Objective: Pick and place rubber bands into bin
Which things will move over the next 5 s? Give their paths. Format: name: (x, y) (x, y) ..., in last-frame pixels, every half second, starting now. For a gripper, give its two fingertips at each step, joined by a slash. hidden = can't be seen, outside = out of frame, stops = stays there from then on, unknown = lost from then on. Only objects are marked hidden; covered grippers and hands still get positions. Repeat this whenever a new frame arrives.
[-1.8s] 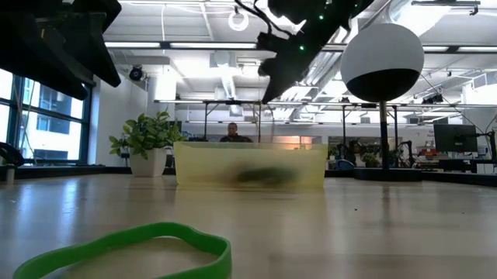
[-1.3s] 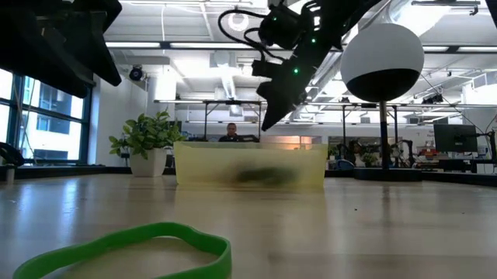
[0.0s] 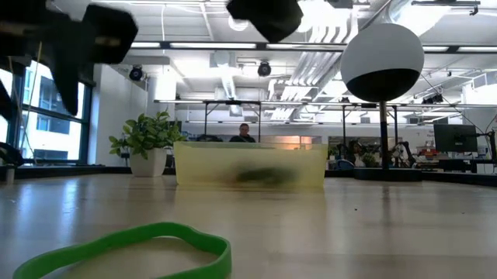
green rubber band: (123, 260) (123, 260) (123, 260) (124, 260) (136, 255) (162, 244) (189, 214) (215, 116) (235, 107) (244, 141) (250, 163)
robot's left gripper: (84, 116)/(33, 122) (24, 126)/outside (25, 122)/outside (27, 121)/outside (27, 121)/outside (27, 121)/outside (27, 121)/outside (42, 114)/(0, 127) (54, 106)/(17, 120) (68, 98)/(35, 114) (75, 93)/(44, 109)
robot's right gripper: outside/(226, 14) (179, 50)/(164, 90) (140, 151)/(137, 169) (142, 216)/(143, 214) (158, 265)/(159, 245) (164, 262)/(164, 260) (158, 197)/(158, 197) (203, 89)/(203, 89) (233, 101)/(233, 101) (243, 124)/(243, 124) (241, 144)/(244, 142)

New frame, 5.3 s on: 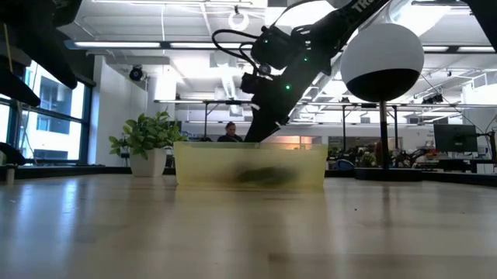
robot's left gripper: (78, 91)/(48, 107) (105, 29)/(75, 48) outside/(191, 0) (238, 18)/(231, 26) (189, 49)/(186, 54) (150, 51)/(147, 55) (137, 49)/(131, 53) (133, 59)/(125, 64) (119, 51)/(110, 58) (118, 53)/(107, 61) (125, 56)/(118, 64)
robot's right gripper: (243, 147)/(248, 146) (239, 132)/(241, 135) (258, 36)/(247, 45) (305, 19)/(297, 28) (374, 8)/(361, 20) (390, 24)/(376, 36) (400, 26)/(383, 37) (421, 27)/(395, 38) (409, 58)/(389, 64) (402, 63)/(385, 69) (401, 64)/(384, 70)

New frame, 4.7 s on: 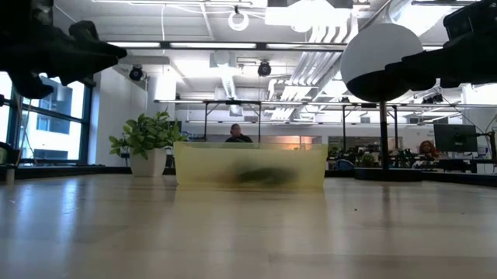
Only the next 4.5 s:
robot's left gripper: (123, 54)/(115, 62) (115, 45)/(105, 52) (109, 45)/(96, 53) stops

